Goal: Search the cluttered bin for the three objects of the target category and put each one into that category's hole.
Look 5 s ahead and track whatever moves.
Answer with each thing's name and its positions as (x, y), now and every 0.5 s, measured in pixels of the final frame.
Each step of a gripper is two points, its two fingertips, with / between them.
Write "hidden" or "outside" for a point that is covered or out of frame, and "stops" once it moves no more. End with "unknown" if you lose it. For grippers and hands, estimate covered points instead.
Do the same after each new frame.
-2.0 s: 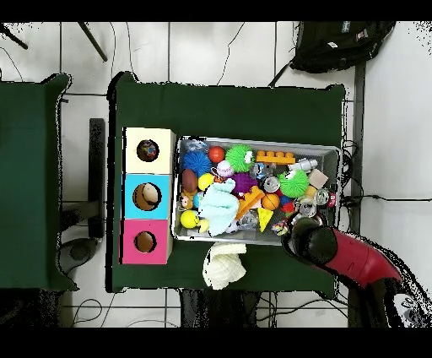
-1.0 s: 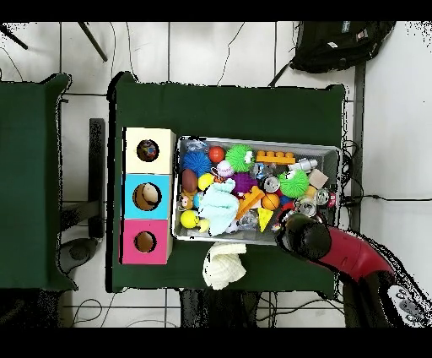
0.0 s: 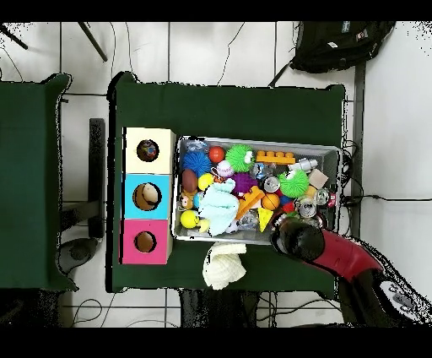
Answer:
gripper: (280, 220)/(289, 228) (276, 223)/(285, 232) (274, 224)/(283, 232) (279, 229)/(279, 229) (278, 229)/(278, 229) (284, 227)/(284, 227) (290, 218)/(290, 218) (283, 204)/(283, 204) (269, 184)/(269, 184) (244, 163)/(244, 163) (237, 151)/(237, 151)

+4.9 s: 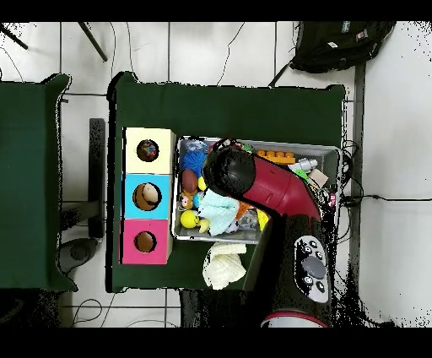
gripper: (237, 153)/(237, 153) (236, 145)/(236, 145) (223, 141)/(223, 141) (218, 144)/(218, 144) (214, 146)/(214, 146) (200, 146)/(200, 146) (176, 141)/(176, 141) (170, 136)/(170, 136) (169, 139)/(169, 139) (164, 142)/(164, 142) (163, 142)/(163, 142)

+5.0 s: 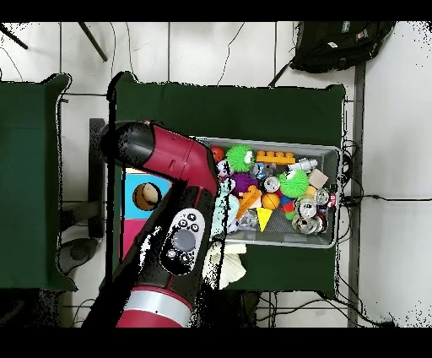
gripper: (163, 142)/(163, 142) (160, 138)/(160, 138) (160, 137)/(160, 137) (160, 138)/(160, 138) (165, 137)/(165, 137) (164, 136)/(164, 136) (158, 129)/(158, 129) (156, 129)/(156, 129) (156, 134)/(156, 134) stops

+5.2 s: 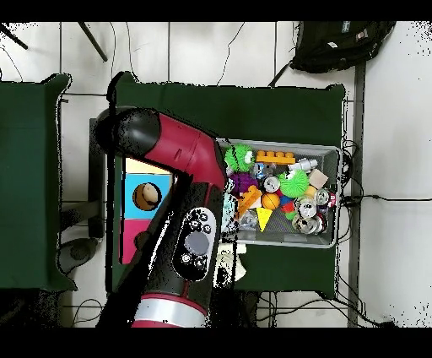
gripper: (152, 135)/(152, 135) (147, 139)/(147, 139) (152, 143)/(152, 143) stops

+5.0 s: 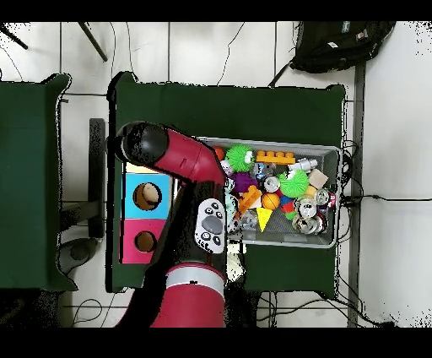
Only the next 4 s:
gripper: (151, 146)/(151, 146) (156, 154)/(156, 154) (158, 157)/(158, 157) (155, 147)/(159, 158) (155, 148)/(159, 158) (158, 158)/(158, 158) (157, 159)/(157, 159) (158, 175)/(158, 175) (166, 170)/(172, 185)

